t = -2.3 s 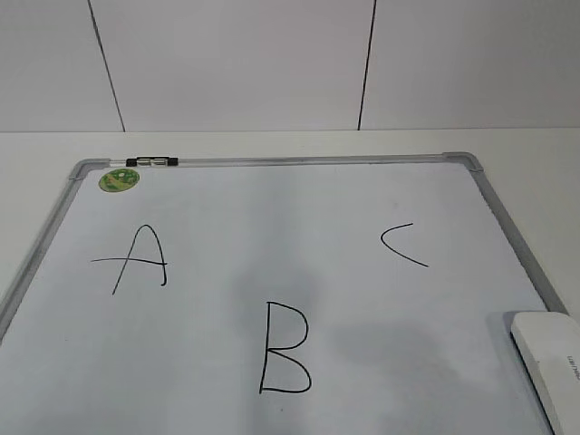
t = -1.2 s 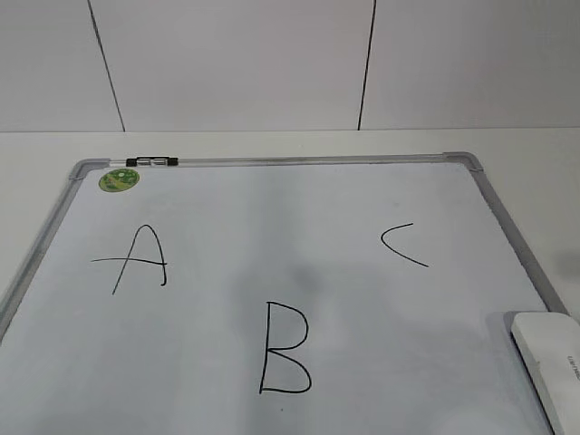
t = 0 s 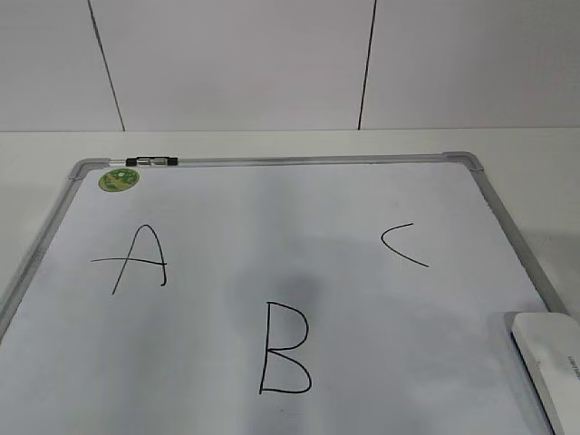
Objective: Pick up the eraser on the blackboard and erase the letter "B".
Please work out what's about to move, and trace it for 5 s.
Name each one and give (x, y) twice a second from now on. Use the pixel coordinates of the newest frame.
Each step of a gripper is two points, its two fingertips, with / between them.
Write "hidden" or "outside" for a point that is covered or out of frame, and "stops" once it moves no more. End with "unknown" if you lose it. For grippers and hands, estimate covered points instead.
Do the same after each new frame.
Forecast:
robot's left gripper: outside outside/(12, 231) (40, 234)/(60, 234) (61, 241)/(80, 242) (63, 246)/(82, 247) (75, 246)/(77, 246) stops
robot's right gripper: outside outside outside outside outside outside outside (562, 375)/outside (543, 372)/outside (541, 379)/outside (539, 377)/outside

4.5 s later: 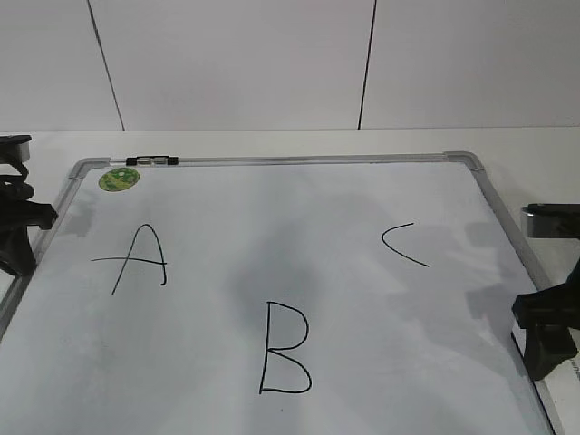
white eraser: (565, 373) (565, 373) (565, 373) (570, 374) (572, 365) (559, 351) (465, 311) (362, 300) (318, 314) (268, 355) (200, 405)
robot's right gripper: (541, 379)/outside (538, 377)/outside (537, 390)/outside (545, 398)/outside (546, 393)/outside (553, 382)/outside (440, 301)/(495, 293) (308, 302)/(355, 284) (289, 325)/(333, 306) (240, 369)/(285, 336) (157, 430)/(214, 390)

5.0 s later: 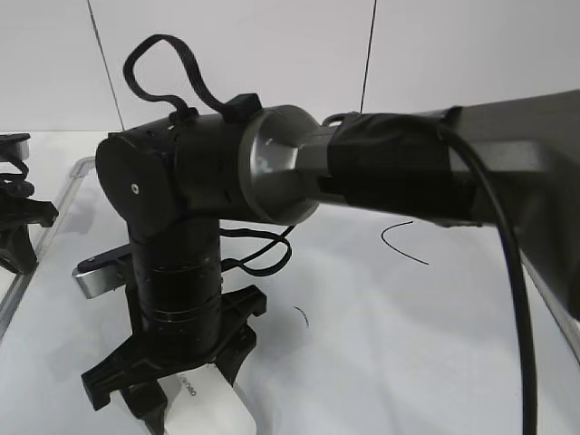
white eraser: (200, 405) (285, 321) (309, 296) (285, 317) (262, 338) (285, 315) (325, 239) (398, 167) (467, 164) (489, 202) (510, 241)
robot's right gripper: (157, 430)/(214, 390) (247, 327)/(292, 305) (309, 280)/(351, 266) (235, 342)/(279, 312) (169, 418)/(218, 372) (280, 299)/(321, 276) (273, 253)/(317, 237) (362, 160)/(409, 150) (465, 174)/(513, 174) (476, 231)/(521, 227) (483, 244)/(529, 241)

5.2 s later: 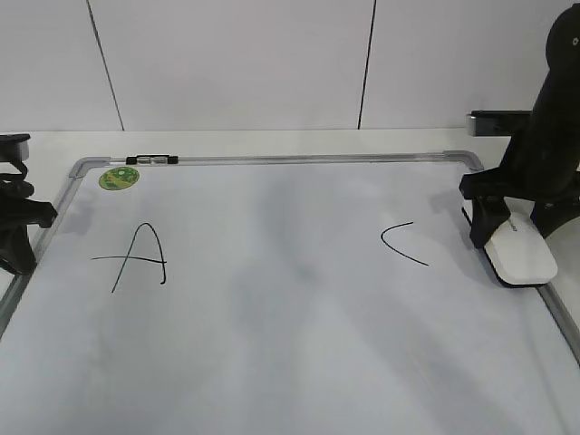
robot's left gripper: (77, 245)/(78, 245) (77, 245)/(78, 245) (77, 245)/(78, 245) (76, 245)/(79, 245) (59, 234)/(87, 235) (13, 188)/(38, 191) outside outside outside stops
robot's right gripper: (481, 243)/(527, 240) (480, 242)/(528, 240) (477, 229)/(534, 227) (477, 171)/(530, 172) (483, 155)/(536, 156) (529, 97)/(566, 98) outside outside stops

